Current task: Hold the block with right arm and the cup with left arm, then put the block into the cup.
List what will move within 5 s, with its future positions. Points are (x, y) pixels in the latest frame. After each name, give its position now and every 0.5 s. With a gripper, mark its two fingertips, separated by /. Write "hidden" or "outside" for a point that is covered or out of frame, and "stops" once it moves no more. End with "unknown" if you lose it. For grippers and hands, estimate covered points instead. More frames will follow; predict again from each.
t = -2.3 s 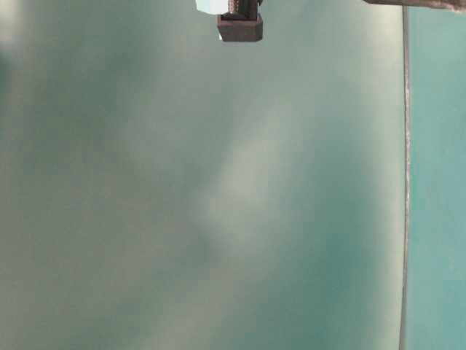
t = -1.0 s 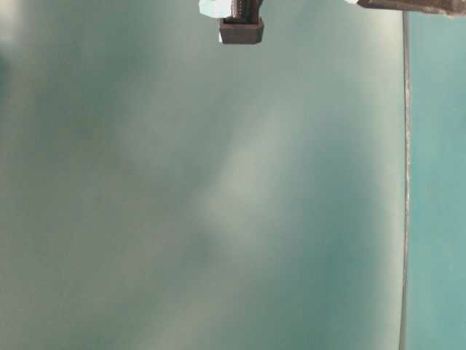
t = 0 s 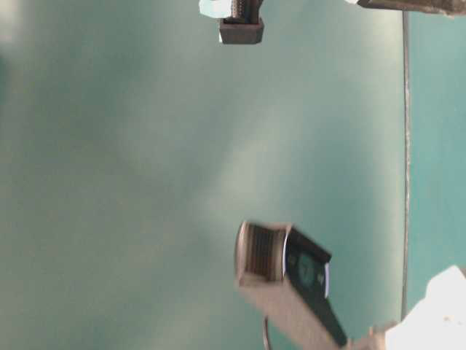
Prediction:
orange block: hidden hidden hidden hidden hidden hidden (430, 74) (371, 124) (365, 131) hidden hidden
yellow-orange plastic cup: hidden hidden hidden hidden hidden hidden hidden (461, 173) (420, 151) (410, 143) (396, 160)
left gripper: outside outside outside outside outside outside (427, 77)/(409, 86) (364, 129)/(348, 134) (356, 136)/(341, 139) (354, 139)/(341, 144) (343, 141)/(331, 147)
right gripper: outside outside outside outside outside outside outside (465, 168)/(465, 180) (465, 135)/(432, 155) (456, 125)/(420, 147) (439, 141)/(403, 160)

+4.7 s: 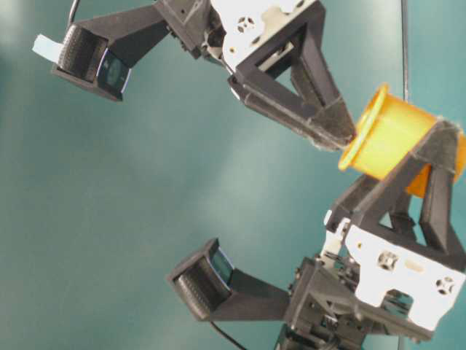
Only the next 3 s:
yellow-orange plastic cup: (405, 144) (391, 169) (377, 182) (376, 182) (380, 179) (380, 175) (378, 174)
left gripper: (352, 141)/(340, 147) (338, 140)/(326, 147) (323, 142)/(311, 149) (306, 147)/(295, 154) (288, 155)/(279, 162) (270, 165)/(262, 171) (260, 171)/(252, 176)
right gripper: (450, 124)/(414, 146) (434, 150)/(398, 168) (417, 161)/(383, 179) (414, 161)/(381, 179) (418, 157)/(384, 176) (418, 153)/(384, 173) (416, 152)/(382, 171)

